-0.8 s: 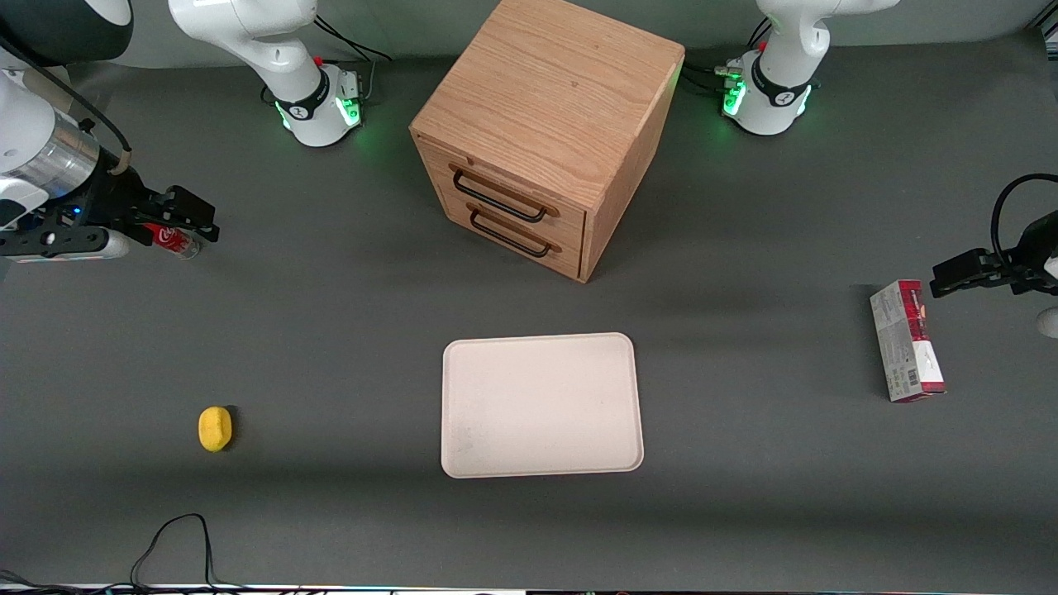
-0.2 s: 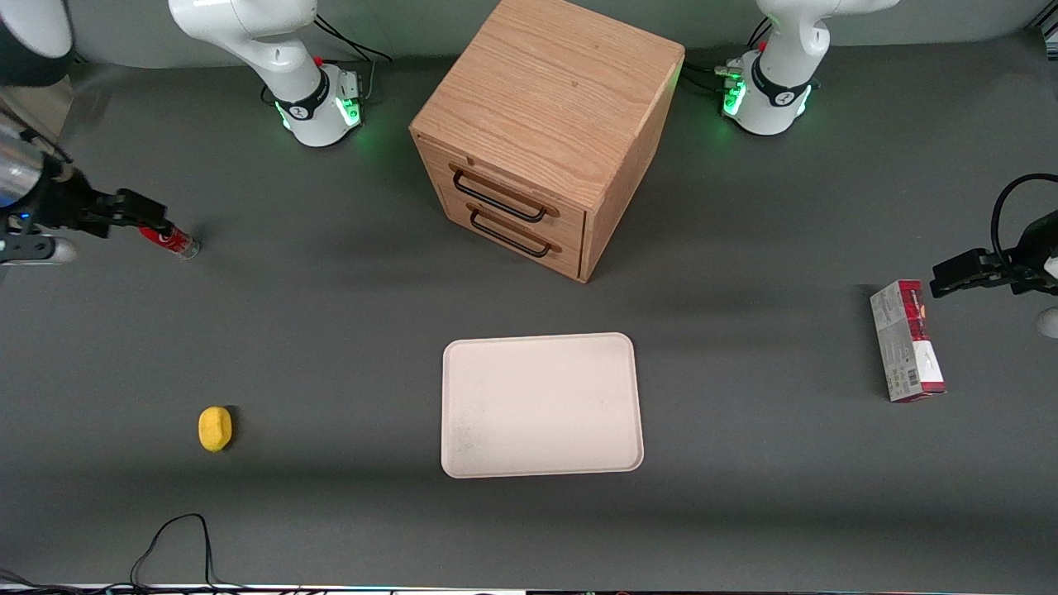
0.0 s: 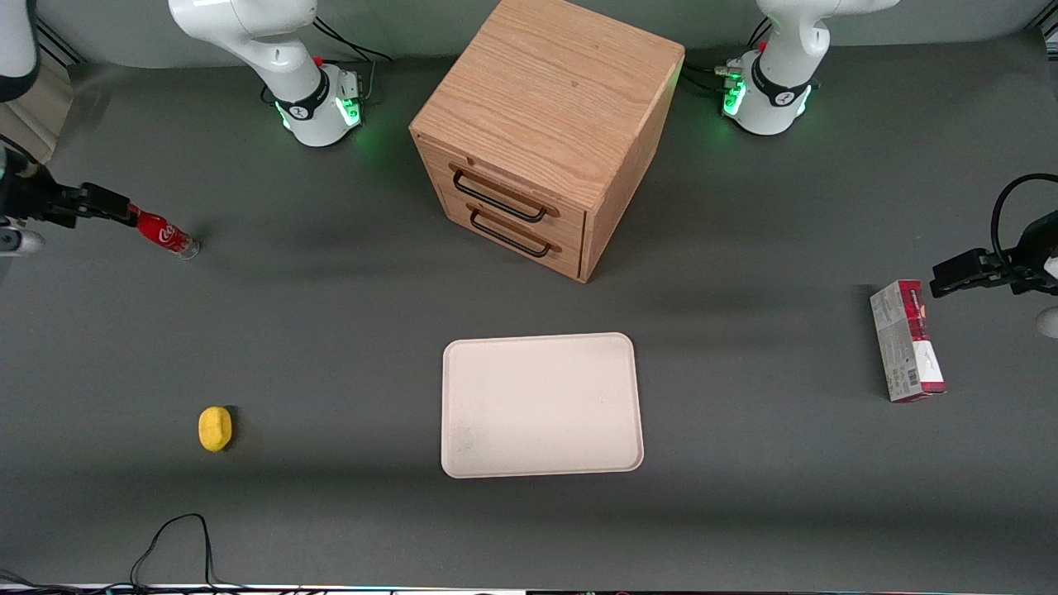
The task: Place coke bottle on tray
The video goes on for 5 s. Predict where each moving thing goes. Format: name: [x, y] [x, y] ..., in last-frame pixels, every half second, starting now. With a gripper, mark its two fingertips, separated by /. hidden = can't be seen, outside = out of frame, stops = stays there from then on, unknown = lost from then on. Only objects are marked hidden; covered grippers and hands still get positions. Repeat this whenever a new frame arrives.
red coke bottle: [165, 233] [165, 233] [165, 233] [165, 233] [167, 233] [178, 245] [198, 272] [248, 307] [335, 353] [423, 398] [450, 428]
gripper: [77, 223]/[134, 222] [81, 208]/[126, 204] [104, 214]/[145, 208] [115, 220]/[153, 215] [132, 221]/[146, 219] [124, 228]/[139, 225] [117, 253]/[136, 247] [230, 289]/[250, 284] [335, 355]/[355, 350] [396, 394]/[415, 388] [423, 421]/[441, 416]

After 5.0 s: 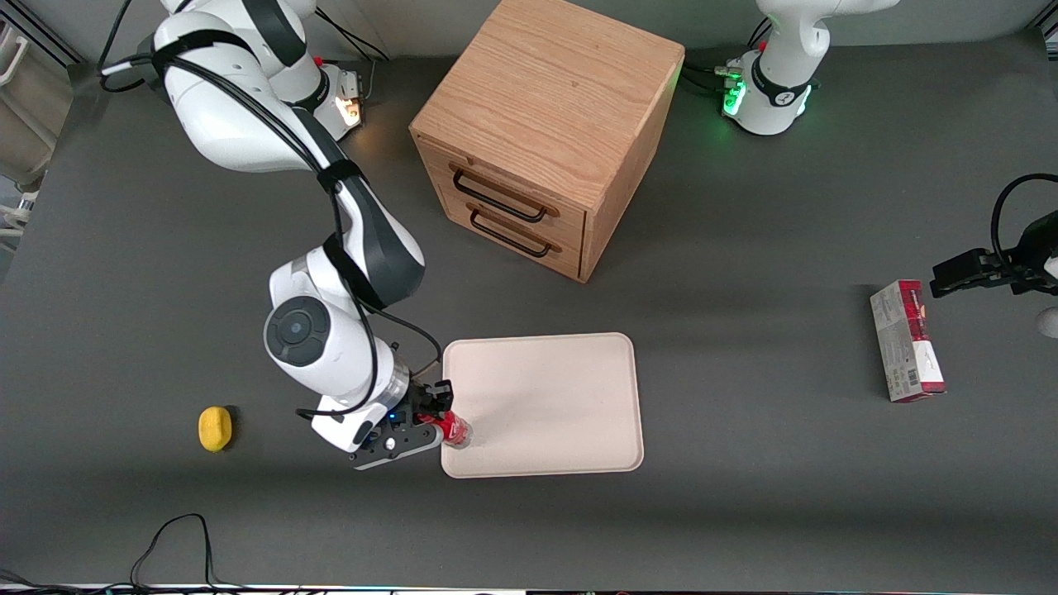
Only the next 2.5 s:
gripper: [423, 421]/[441, 416] [436, 426]/[454, 420] [423, 429]/[471, 412] [413, 426]/[466, 411] [279, 350]/[337, 346] [155, 244]/[215, 241]

